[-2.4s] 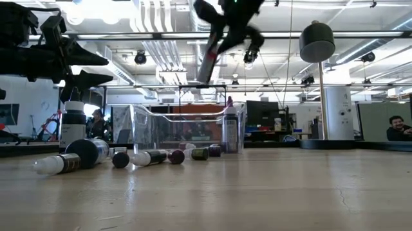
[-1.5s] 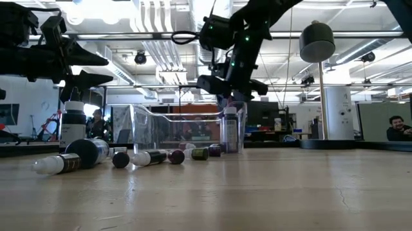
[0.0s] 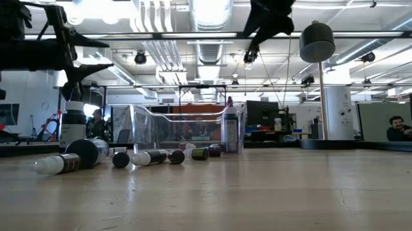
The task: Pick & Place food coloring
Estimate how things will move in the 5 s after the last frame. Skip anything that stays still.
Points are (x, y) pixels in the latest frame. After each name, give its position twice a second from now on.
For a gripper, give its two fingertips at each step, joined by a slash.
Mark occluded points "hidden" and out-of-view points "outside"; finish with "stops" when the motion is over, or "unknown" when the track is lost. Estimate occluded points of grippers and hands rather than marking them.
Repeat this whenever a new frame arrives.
large black bottle: (73, 127) (73, 127) (73, 127) (73, 127) (73, 127) (84, 126) (84, 126) (103, 96) (138, 94) (167, 121) (164, 124)
robot's left gripper: (113, 65)/(112, 52) (115, 40)/(115, 27) (79, 82)/(76, 75) (65, 99)/(55, 95) (76, 110)/(68, 109) (88, 108)/(81, 107) (95, 110)/(87, 109) (98, 96)/(95, 95) (161, 61)/(162, 60) (166, 107)/(167, 107) (158, 113)/(161, 113)
robot's right gripper: (244, 38)/(252, 46) (243, 56)/(251, 63) (237, 50)/(247, 58) (241, 55)/(250, 62) (242, 57)/(251, 63) (242, 58)/(250, 63) (244, 61)/(252, 66) (242, 58)/(250, 63) (241, 41)/(249, 46) (242, 44)/(251, 50) (244, 48)/(253, 53)

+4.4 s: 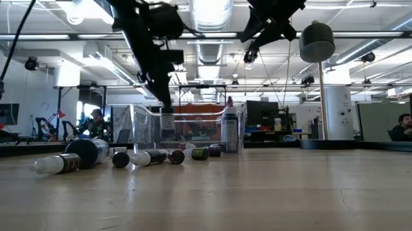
large black bottle: (167, 120) (164, 123) (161, 126) (158, 130) stops
large blue bottle: (89, 153) (89, 153) (89, 153) (89, 153) (89, 153) (96, 150) (105, 151) (91, 127) (59, 73) hidden hidden
small teal bottle: (150, 158) (150, 158) (150, 158) (150, 158) (150, 158) (154, 158) (166, 158) (173, 158) stops
small dark violet bottle: (121, 160) (121, 160) (121, 160) (121, 160) (121, 160) (128, 160) (141, 159) stops
robot's left gripper: (169, 103)/(171, 104) (159, 112)/(162, 112) (160, 109)/(164, 109) (150, 67)/(151, 64) (98, 107)/(85, 109) (110, 141)/(98, 146) (106, 158)/(93, 163) (88, 120)/(82, 120) (45, 56)/(47, 49) outside outside
robot's right gripper: (242, 43)/(251, 49) (244, 47)/(253, 52) (245, 49)/(254, 53) (245, 49)/(254, 53) (247, 52)/(255, 55) (248, 55)/(257, 59) (250, 60)/(259, 63) (251, 62)/(259, 65) (246, 57)/(252, 64) (242, 69)/(250, 80) (248, 73)/(260, 80)

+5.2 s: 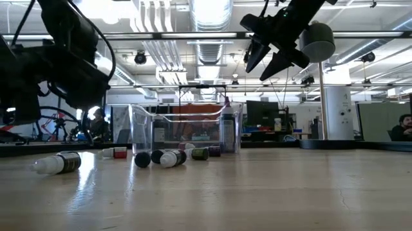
robot's left gripper: outside outside outside outside outside outside outside outside outside outside (48, 53)/(45, 51)
robot's right gripper: (248, 73)/(260, 80) (249, 74)/(261, 80) (249, 74)/(261, 80) (249, 74)/(262, 80) (249, 75)/(262, 81) (250, 75)/(262, 81) (252, 79)/(265, 85) (255, 85)/(268, 90) (255, 85)/(267, 90) (255, 85)/(267, 90) (252, 80)/(265, 85)

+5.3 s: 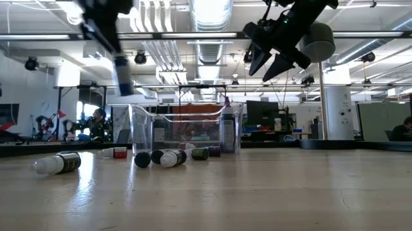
large blue bottle: (122, 70) (129, 95) (137, 119) (140, 129) stops
small red bottle: (113, 153) (113, 153) (113, 153) (113, 153) (113, 153) (114, 153) (108, 151) (115, 149) (133, 149) (151, 149) (158, 149)
robot's left gripper: (123, 53)/(124, 52) (148, 86)/(148, 86) (139, 106)/(141, 105) (112, 73)/(112, 70) (112, 128)/(112, 127) (115, 153)/(115, 154) (119, 155)/(120, 155) (150, 53)/(150, 53) (146, 69)/(148, 65) (76, 148)/(57, 152) (76, 163)/(64, 167)
robot's right gripper: (251, 76)/(263, 81) (253, 77)/(265, 82) (254, 79)/(266, 84) (259, 84)/(270, 88) (262, 87)/(273, 90) (262, 88)/(274, 91) (263, 88)/(274, 91) (265, 89)/(276, 92) (266, 90)/(278, 93) (270, 95)/(281, 97) (275, 99)/(285, 105)

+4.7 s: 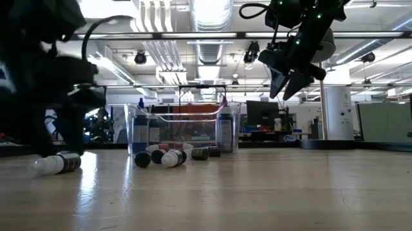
small brown bottle: (57, 164) (57, 164) (57, 164) (57, 164) (57, 164) (57, 164) (57, 164) (57, 164) (103, 107) (166, 98) (183, 147)
small dark bottle with white label: (67, 157) (70, 150) (139, 86) hidden hidden hidden (167, 146) stops
small green bottle: (196, 154) (196, 154) (196, 154) (196, 154) (193, 152) (189, 149) (185, 147) stops
small maroon bottle: (176, 157) (176, 157) (176, 157) (169, 156) stops
clear plastic bin: (182, 129) (182, 129) (182, 129) (175, 129) stops
large purple bottle: (225, 128) (225, 128) (225, 128) (217, 128) stops
robot's left gripper: (79, 156)/(60, 161) (77, 159)/(75, 160) (162, 62)/(163, 60) (156, 62)/(157, 57) (86, 51)/(87, 45) (81, 111)/(83, 99) (74, 114)/(80, 105) (54, 166)/(70, 164) (93, 142)/(93, 142) (166, 75)/(171, 72) (125, 58)/(132, 50)
robot's right gripper: (272, 98)/(283, 100) (298, 103)/(304, 109) (226, 131)/(232, 137) (176, 159)/(191, 158) (192, 144)/(195, 144) (181, 68)/(190, 77) (225, 89)/(243, 93) (267, 89)/(282, 95) (266, 76)/(283, 84) (245, 85)/(264, 94) (208, 122)/(226, 133)

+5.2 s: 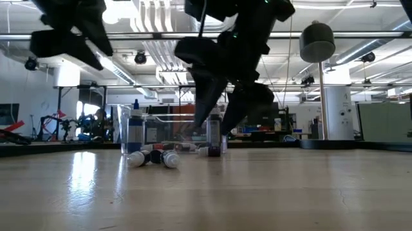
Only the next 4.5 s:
small teal bottle: (170, 158) (170, 158) (172, 150) (174, 141) (181, 144) (185, 148) stops
small dark violet bottle: (138, 158) (138, 158) (139, 158) (139, 158) (140, 158) (140, 158) (149, 157) stops
robot's left gripper: (106, 64)/(115, 55) (71, 96)/(78, 89) (61, 95)/(65, 87) (84, 104)/(87, 88) (121, 117)/(129, 104) (137, 148)/(154, 138) (136, 166)/(152, 160) (160, 113)/(155, 110) (169, 151)/(161, 154) (166, 158)/(159, 162)
robot's right gripper: (200, 125)/(223, 133) (158, 151)/(194, 161) (174, 168)/(192, 168) (188, 55)/(194, 56) (203, 58)/(221, 57) (255, 65)/(274, 62) (276, 72)/(292, 71) (282, 77)/(293, 77) (284, 82)/(297, 82) (285, 83)/(297, 83)

